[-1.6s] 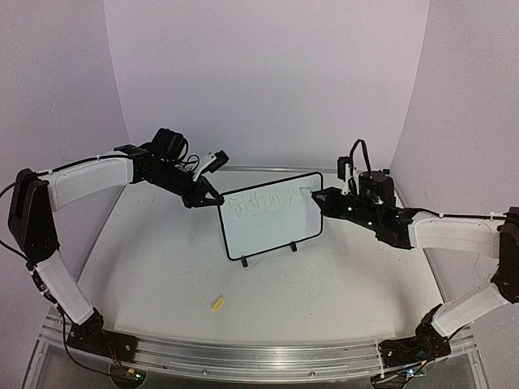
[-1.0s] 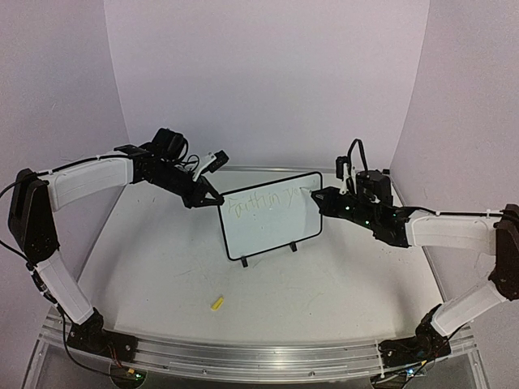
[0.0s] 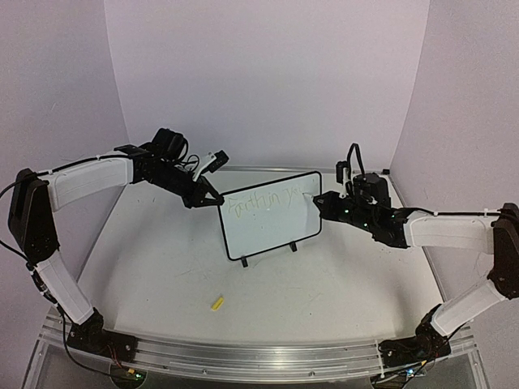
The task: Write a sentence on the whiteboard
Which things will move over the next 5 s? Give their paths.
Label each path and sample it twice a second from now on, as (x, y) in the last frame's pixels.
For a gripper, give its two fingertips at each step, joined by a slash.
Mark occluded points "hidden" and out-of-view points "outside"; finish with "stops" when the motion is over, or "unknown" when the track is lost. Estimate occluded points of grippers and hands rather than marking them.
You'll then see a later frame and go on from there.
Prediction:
white marker pen: (315, 197) (315, 190) (315, 191) (318, 196) (321, 188) stops
right gripper: (313, 200)/(314, 197) (313, 193)/(314, 190) (314, 194)/(314, 190) (316, 198)/(317, 195) (319, 191)/(321, 188) stops

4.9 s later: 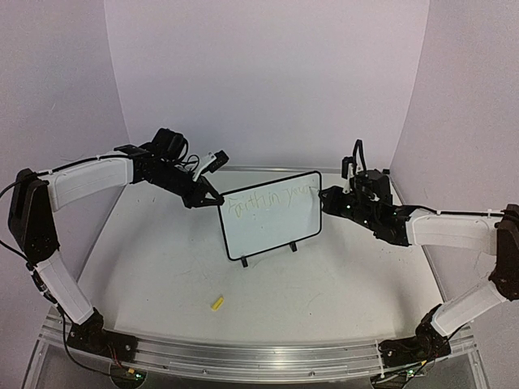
white marker pen: (320, 190) (323, 190) (329, 189) (323, 199) (280, 233) (257, 230) stops
right gripper: (318, 194)/(319, 190) (320, 193)/(322, 190) (327, 192)/(329, 188) (321, 201)/(322, 198) (279, 236)/(280, 232) (255, 233)/(256, 229) stops

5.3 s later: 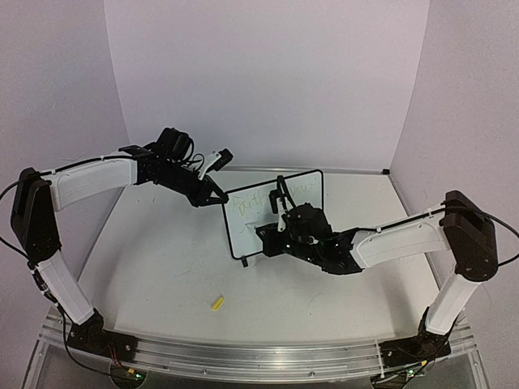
white marker pen: (257, 229) (257, 235) (257, 240) (259, 237) (261, 233) (265, 229) (262, 230) (263, 231) stops
right gripper: (255, 231)/(256, 228) (255, 238)/(256, 235) (255, 243)/(256, 240) (257, 239)/(258, 236) (259, 236)/(260, 233) (262, 232)/(264, 229) (260, 233)/(261, 230) (262, 234)/(262, 230) stops

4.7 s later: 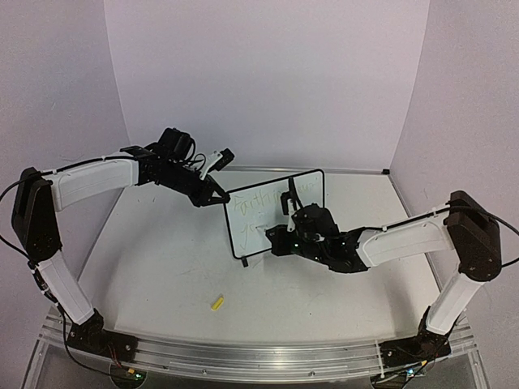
white marker pen: (267, 231) (266, 229) (266, 228) (274, 210) (282, 206) (293, 204) (302, 216) (303, 224) (292, 229) (280, 227) (273, 226)
left gripper: (230, 200)/(227, 195) (230, 200)/(227, 195) (230, 200)/(227, 195) (230, 200)/(227, 195) (223, 205)/(221, 201) (218, 222)/(218, 216) (213, 205)/(212, 200) (221, 207)/(220, 202) (230, 209)/(227, 205) (231, 214)/(229, 210) (231, 216)/(228, 212)
right gripper: (265, 233)/(266, 230) (265, 231)/(265, 228) (264, 230)/(265, 227) (273, 213)/(273, 209) (281, 209)/(282, 206) (291, 208)/(292, 204) (300, 219)/(300, 215) (301, 227)/(302, 223) (289, 232)/(290, 228) (278, 230)/(278, 226) (271, 228)/(271, 225)

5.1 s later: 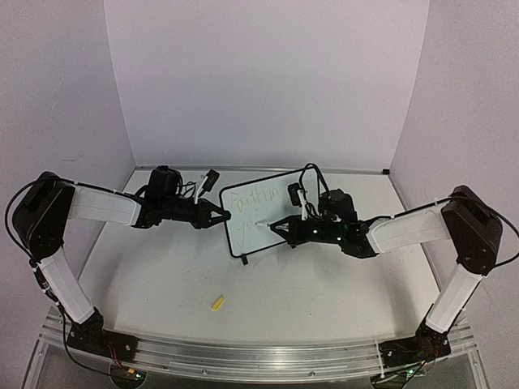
white marker pen: (272, 225) (271, 223) (270, 222) (269, 223) (270, 226) (274, 223) (276, 219) (276, 225) (281, 220) (280, 217) (278, 217)
right gripper: (270, 228)/(271, 224) (269, 225)/(270, 222) (268, 224)/(268, 221) (267, 226)/(267, 222) (267, 228)/(268, 224) (273, 225)/(273, 222) (274, 222)/(275, 218) (274, 228)/(275, 224) (280, 223)/(281, 219) (278, 219)/(279, 216) (276, 219)/(277, 216)

